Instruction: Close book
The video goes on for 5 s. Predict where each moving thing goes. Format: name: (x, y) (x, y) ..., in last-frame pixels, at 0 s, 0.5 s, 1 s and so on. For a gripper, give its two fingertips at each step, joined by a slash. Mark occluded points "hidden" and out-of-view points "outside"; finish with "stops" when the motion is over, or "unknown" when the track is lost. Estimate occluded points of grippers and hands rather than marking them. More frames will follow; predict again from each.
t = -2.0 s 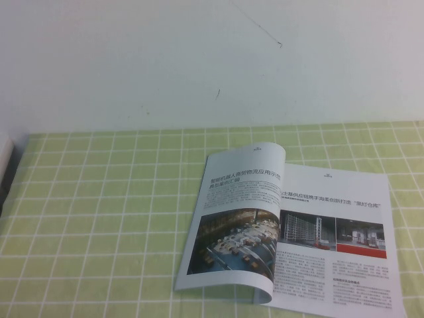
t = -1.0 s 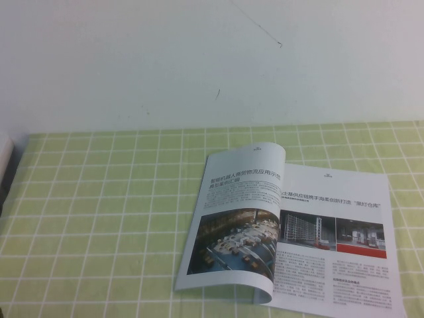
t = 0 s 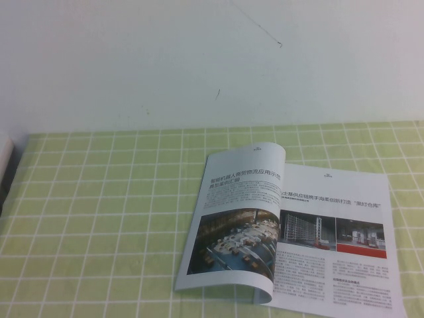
magazine: (289, 232) (289, 232) (289, 232) (289, 232) (289, 232) (289, 232) (289, 232) (321, 236) (330, 239) stops
left gripper: outside outside outside (76, 252)/(78, 268) (198, 217)/(195, 229) (211, 211)/(208, 222) (215, 209)/(212, 220) (296, 222)/(293, 233) (284, 172)/(279, 184) (151, 157)/(146, 176) (62, 197)/(69, 206)
right gripper: outside outside outside (390, 255)/(394, 267) (373, 274)/(382, 287) (372, 274)/(384, 290) (372, 274)/(385, 291) (372, 274)/(384, 291) (407, 210)/(414, 221) outside outside

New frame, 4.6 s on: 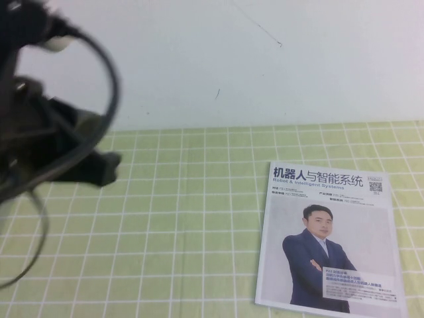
left gripper: (120, 157)/(115, 178) (48, 207)/(57, 213) (52, 214)/(61, 219) (38, 242)/(46, 249) (11, 286)/(17, 293) outside outside outside outside outside outside

